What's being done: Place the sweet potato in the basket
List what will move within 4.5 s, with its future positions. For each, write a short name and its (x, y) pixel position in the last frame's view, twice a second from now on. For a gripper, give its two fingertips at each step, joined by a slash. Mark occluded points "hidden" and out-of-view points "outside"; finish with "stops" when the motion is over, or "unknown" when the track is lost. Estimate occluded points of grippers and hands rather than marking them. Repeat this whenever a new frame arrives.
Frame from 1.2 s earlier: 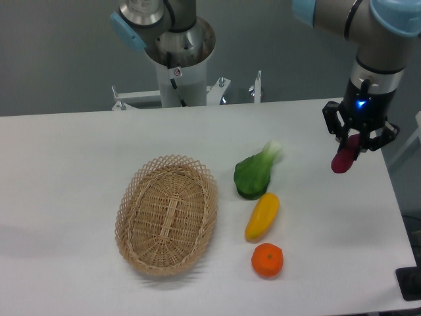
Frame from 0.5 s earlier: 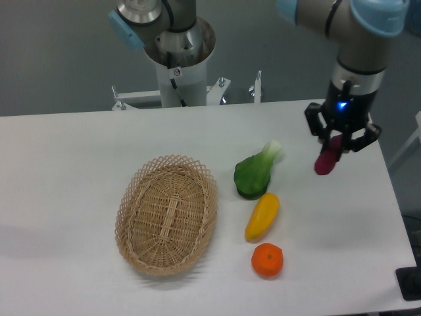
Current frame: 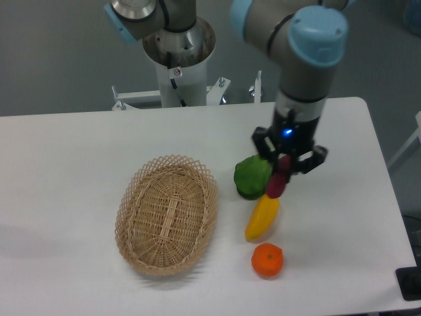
purple sweet potato: (280, 176) (212, 196) (174, 203) (164, 206) (162, 208) stops
gripper: (286, 180)/(271, 175) (215, 200)/(202, 196) (180, 201)/(168, 197) (170, 211)/(159, 207) (168, 212)/(156, 207) (175, 215)/(148, 205) (206, 220)/(169, 213) (265, 217)/(223, 212) (319, 187)/(275, 178) (342, 155)/(303, 135)

